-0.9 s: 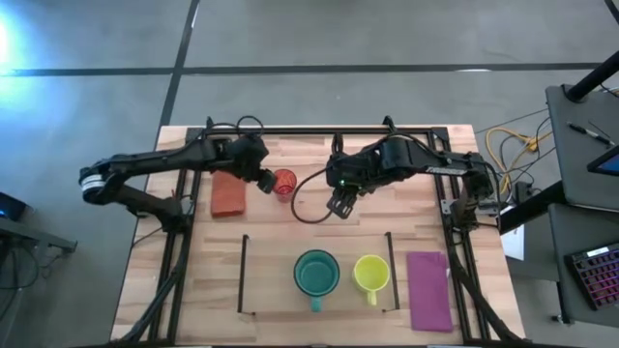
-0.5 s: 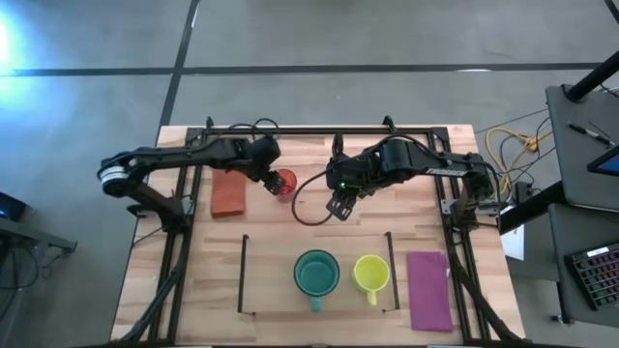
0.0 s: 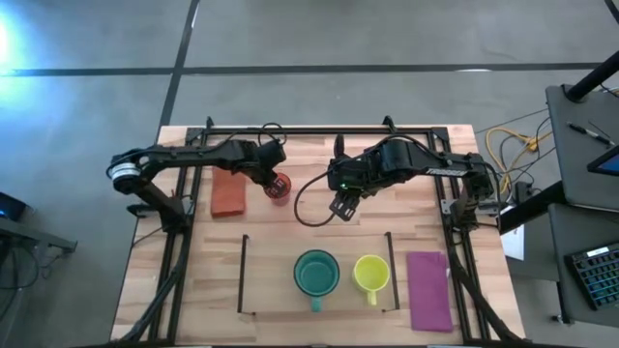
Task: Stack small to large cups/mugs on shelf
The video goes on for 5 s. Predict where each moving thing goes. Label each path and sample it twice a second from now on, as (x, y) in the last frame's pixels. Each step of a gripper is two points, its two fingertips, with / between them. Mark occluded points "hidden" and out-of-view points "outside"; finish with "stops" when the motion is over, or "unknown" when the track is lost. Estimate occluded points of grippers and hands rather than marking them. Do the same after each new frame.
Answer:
red translucent cup: (279, 189) (259, 196) (256, 254) (264, 264) (265, 271) (266, 276) stops
robot's left gripper: (278, 176)/(278, 176) (255, 183)/(255, 183) (253, 238)/(253, 238) (265, 250)/(265, 250) (266, 260)/(266, 260) (269, 260)/(270, 263) (263, 258)/(263, 263) (247, 264)/(240, 271) (252, 190)/(247, 196) (248, 194)/(246, 198) (241, 207)/(239, 211)
robot's right gripper: (343, 196)/(350, 185) (343, 197)/(350, 185) (343, 197)/(350, 185) (345, 210)/(351, 199) (348, 222)/(354, 210) (348, 220)/(355, 208) (351, 215)/(356, 202) (369, 218)/(366, 202) (404, 188)/(398, 173) (402, 200)/(398, 188) (402, 197)/(401, 187)

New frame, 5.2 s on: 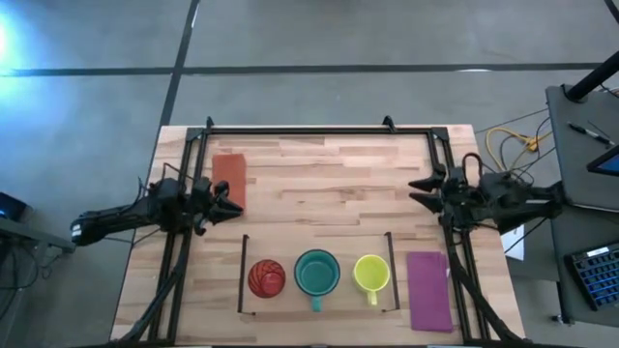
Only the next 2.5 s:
robot's right gripper: (407, 194)/(407, 185) (403, 189)/(402, 181) (392, 199)/(393, 189) (393, 199)/(393, 190) (387, 210)/(387, 200) (392, 206)/(391, 196)

